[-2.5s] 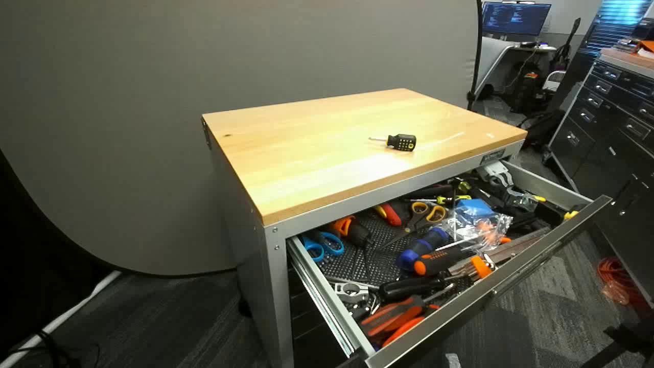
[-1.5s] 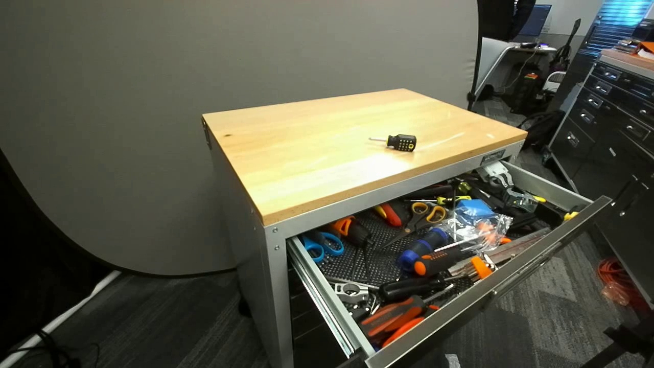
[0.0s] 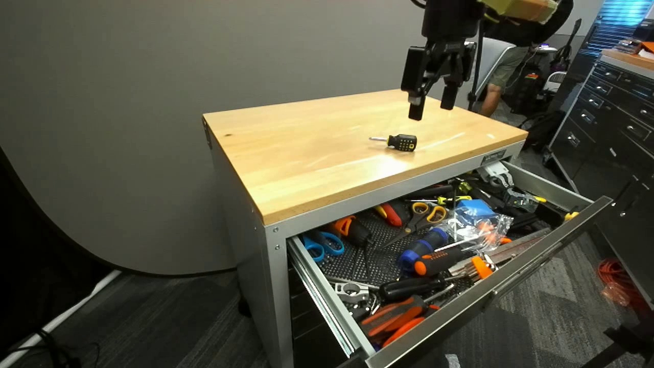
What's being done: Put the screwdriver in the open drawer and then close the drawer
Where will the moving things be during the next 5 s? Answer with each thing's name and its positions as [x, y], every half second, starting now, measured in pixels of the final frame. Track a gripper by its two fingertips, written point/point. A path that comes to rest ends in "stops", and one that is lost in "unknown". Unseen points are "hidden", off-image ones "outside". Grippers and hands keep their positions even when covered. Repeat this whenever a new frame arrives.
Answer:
stubby black and yellow screwdriver: [396, 142] [396, 142] [396, 142] [396, 142] [396, 142] [401, 143] [428, 137] [469, 146] [501, 183] [475, 224] [466, 233]
gripper: [445, 110]/[415, 120] [428, 123]/[394, 133] [422, 125]/[388, 133] [415, 114]/[382, 122] [411, 128]/[381, 140] [402, 140]/[388, 147] [422, 138]/[413, 142] [467, 142]/[456, 145] [502, 181]/[489, 185] [496, 197]/[474, 203] [525, 180]/[479, 192]

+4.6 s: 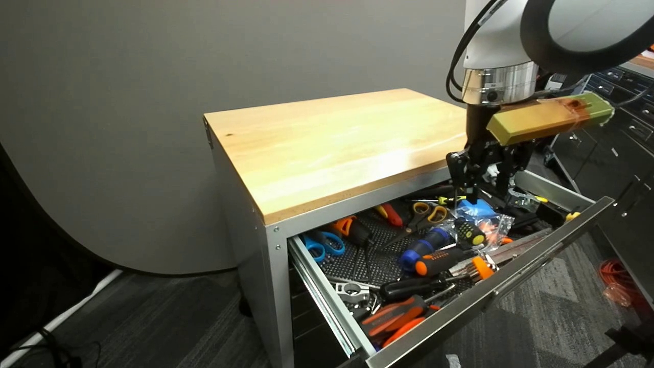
stubby black and yellow screwdriver: [468, 232] [466, 233] [466, 233] [466, 233] [466, 233] [463, 231] [450, 221] [436, 211] [426, 203] hidden hidden
metal tool drawer: [450, 250] [450, 250] [450, 250] [450, 250] [450, 250] [447, 249] [435, 240] [423, 232] [413, 225] [409, 221] [405, 217]
gripper: [499, 195]/[472, 203] [534, 178]/[486, 191] [591, 179]/[538, 193] [638, 182]/[579, 198] outside/[619, 209] outside/[632, 220] [610, 224]/[610, 224] [577, 213]/[577, 213] [531, 200]/[530, 200] [506, 196]/[506, 196] [491, 132]/[490, 132]

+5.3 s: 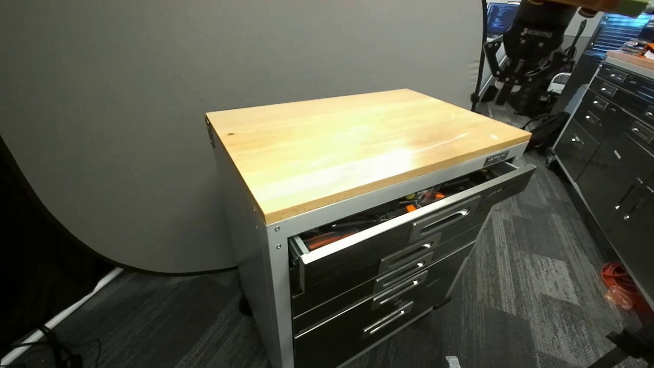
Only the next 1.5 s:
gripper: [496, 104]/[496, 104] [546, 138]/[546, 138] [609, 165]/[608, 165] [621, 164]/[618, 173]

